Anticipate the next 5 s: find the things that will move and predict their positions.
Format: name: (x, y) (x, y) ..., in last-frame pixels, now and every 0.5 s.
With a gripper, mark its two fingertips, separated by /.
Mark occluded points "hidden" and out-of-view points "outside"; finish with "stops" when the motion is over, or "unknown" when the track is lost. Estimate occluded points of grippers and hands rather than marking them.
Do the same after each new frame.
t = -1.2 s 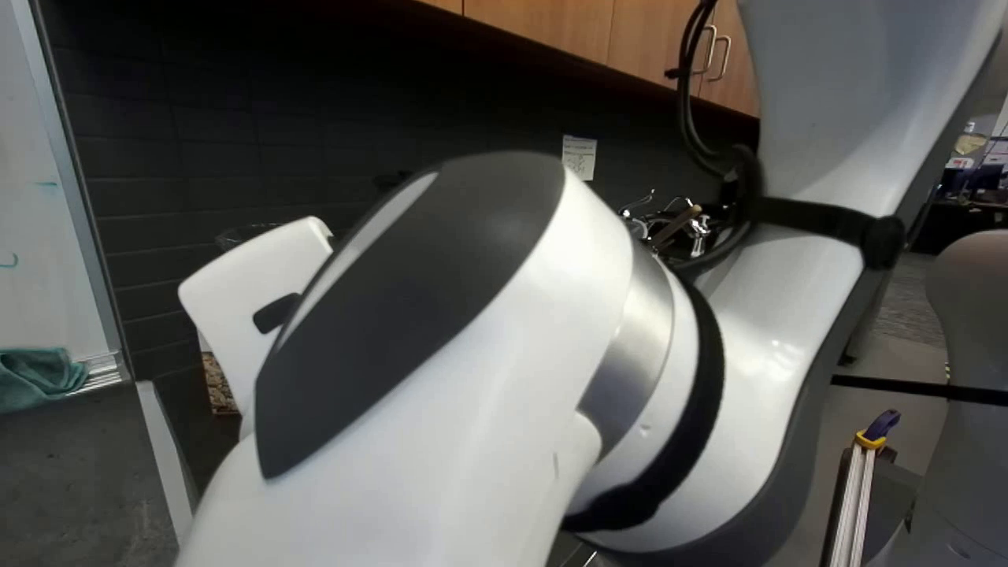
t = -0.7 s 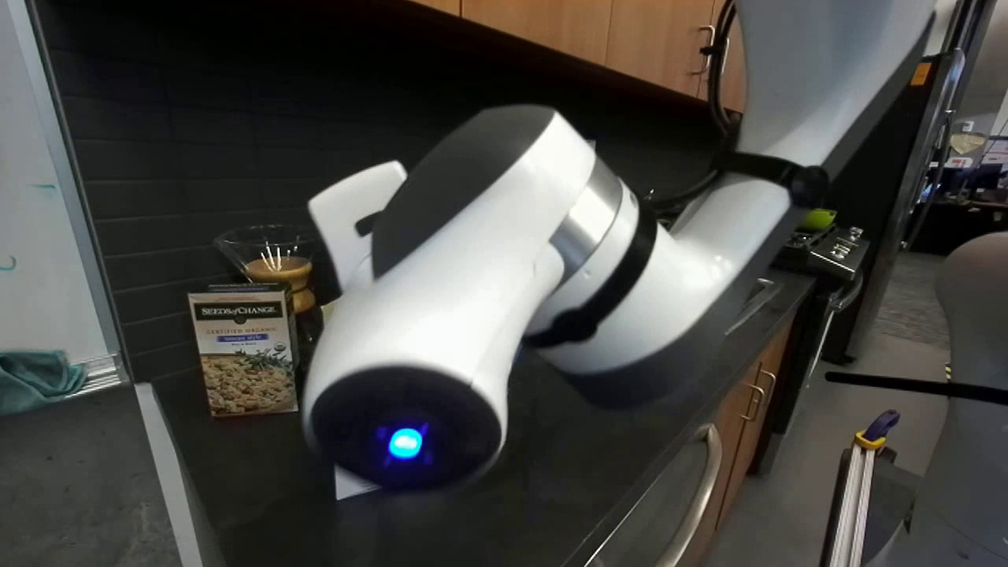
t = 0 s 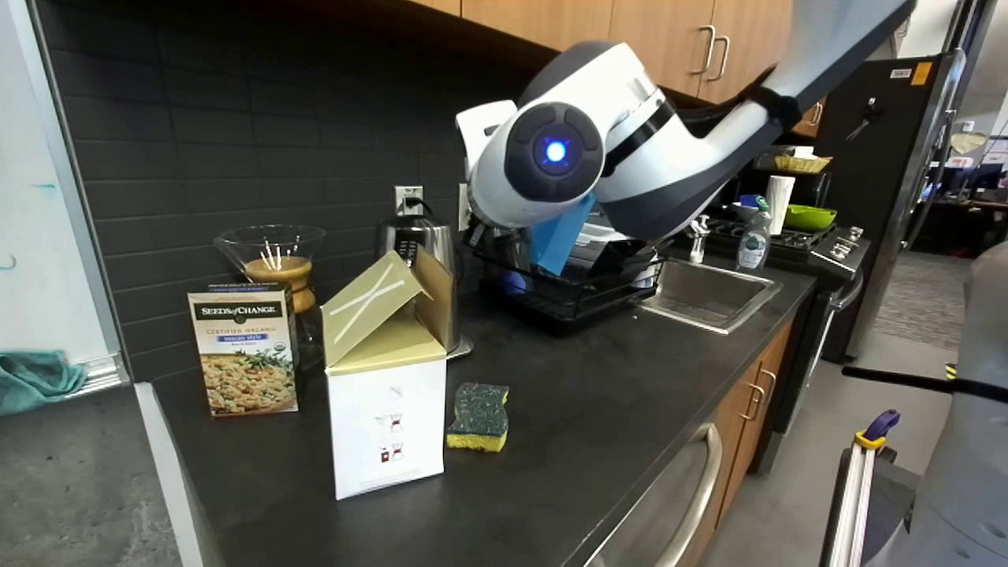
black robot gripper: (466, 241)/(476, 244) (487, 240)/(496, 245) (507, 240)/(516, 245) (524, 239)/(533, 245) (494, 234)/(504, 241) (462, 231)/(473, 239) (404, 250)/(416, 257) (391, 255)/(402, 262) (385, 259)/(395, 265) (386, 274)/(397, 281) (391, 294)/(402, 300)

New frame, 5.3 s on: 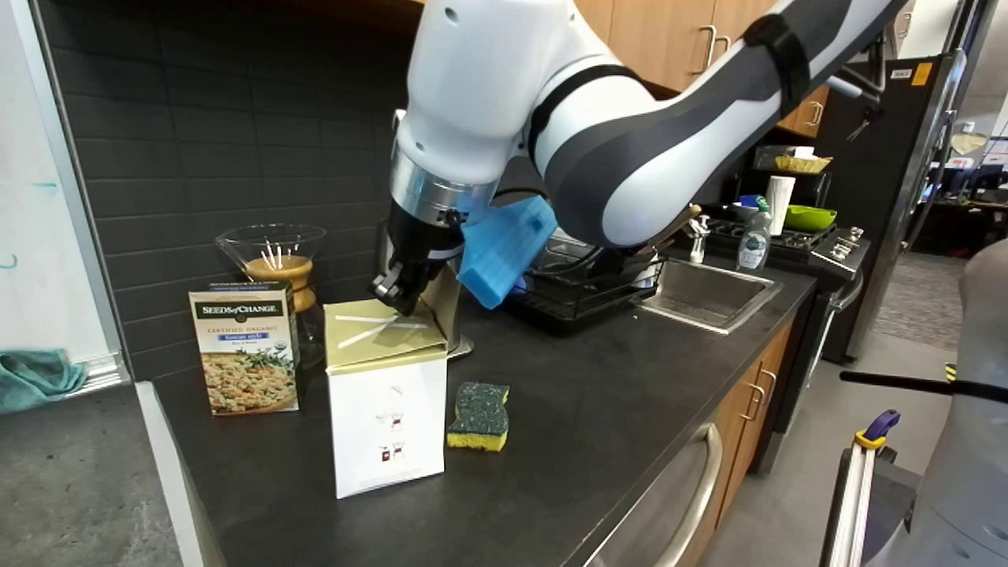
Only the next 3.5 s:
white cardboard box with flaps: (387, 391) (387, 392) (379, 396) (356, 406) stops
black robot gripper: (394, 307)/(405, 313) (395, 315)/(405, 320) (388, 319)/(397, 324) (372, 323)/(382, 328) (373, 307)/(384, 313) (366, 272)/(377, 278) (380, 245)/(391, 251) (447, 223)/(459, 228)

